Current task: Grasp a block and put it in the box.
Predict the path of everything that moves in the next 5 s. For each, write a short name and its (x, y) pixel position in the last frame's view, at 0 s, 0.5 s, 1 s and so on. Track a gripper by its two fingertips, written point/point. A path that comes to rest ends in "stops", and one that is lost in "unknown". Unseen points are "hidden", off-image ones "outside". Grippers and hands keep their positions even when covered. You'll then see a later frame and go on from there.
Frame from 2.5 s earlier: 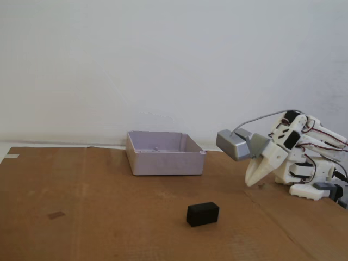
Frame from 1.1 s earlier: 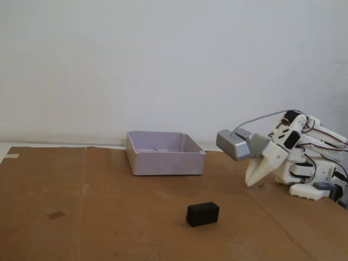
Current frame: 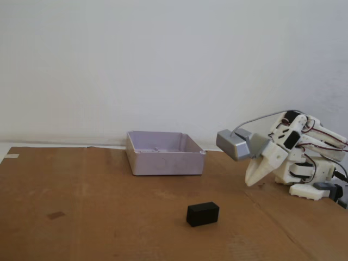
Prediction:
gripper: (246, 184)/(246, 184) (246, 184)/(246, 184) (246, 183)/(246, 183) (244, 181)/(244, 181) (240, 166)/(240, 166) (232, 156)/(232, 156) (223, 155)/(223, 155) (215, 160)/(215, 160) (210, 167)/(210, 167) (209, 168)/(209, 168) (209, 181)/(209, 181)

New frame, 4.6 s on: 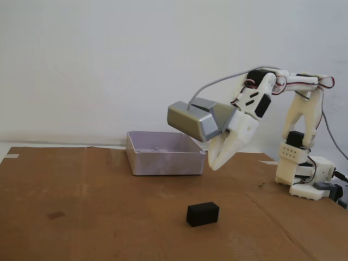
gripper: (209, 168)/(209, 168) (210, 184)/(210, 184) (211, 185)/(211, 185) (209, 181)/(209, 181) (202, 179)/(183, 165) (205, 190)/(183, 177) (210, 197)/(188, 186) (210, 203)/(187, 193) (210, 212)/(187, 203) (209, 215)/(185, 205) (210, 221)/(186, 213)

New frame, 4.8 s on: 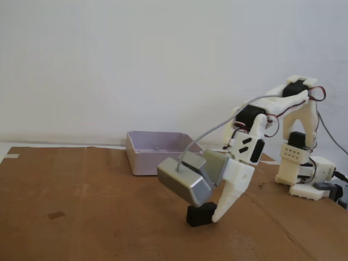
gripper: (210, 220)/(186, 212) (210, 226)/(186, 220) (210, 226)/(186, 220) (206, 223)/(182, 216) (206, 224)/(182, 218) (207, 226)/(182, 220) (207, 226)/(182, 220) (208, 229)/(183, 224) (208, 229)/(188, 225) (207, 229)/(200, 227) (207, 229)/(200, 227)

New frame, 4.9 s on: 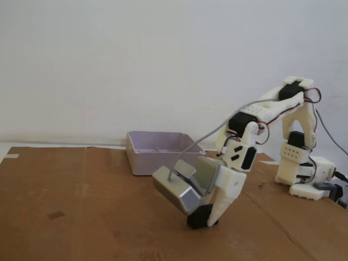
black block: (203, 216) (203, 216) (203, 216) (204, 216) (210, 214) (212, 206) (201, 182) (191, 159) (188, 141) (171, 122) (170, 116)
gripper: (207, 229)/(200, 227) (207, 229)/(200, 227) (207, 229)/(200, 227) (207, 227)/(200, 225) (215, 224)/(207, 222) (215, 215)/(207, 212) (204, 191)/(197, 187) (192, 166)/(185, 162) (186, 147)/(180, 142) (168, 127)/(164, 121) (167, 120)/(163, 114)

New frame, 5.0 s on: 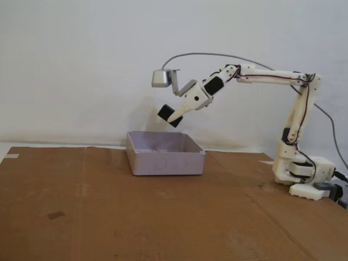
black block: (170, 116) (168, 129) (166, 141) (162, 146) (162, 150) stops
gripper: (167, 120)/(163, 114) (162, 127)/(158, 122) (164, 145)/(160, 141) (158, 151)/(155, 147) (161, 156)/(157, 151) (161, 156)/(157, 152) (161, 156)/(157, 151) (160, 156)/(153, 147) (160, 155)/(149, 142) (160, 154)/(145, 136) (152, 140)/(139, 120)

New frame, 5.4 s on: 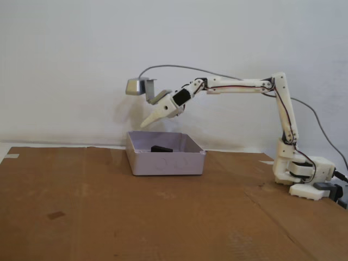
gripper: (143, 125)/(132, 103) (132, 102)/(124, 76) (127, 96)/(119, 67) (124, 91)/(119, 71) (124, 91)/(121, 79) (129, 92)/(128, 89) (158, 101)/(157, 98) (188, 113)/(187, 109) (207, 131)/(205, 128) (215, 144)/(214, 141) (219, 156)/(217, 153)

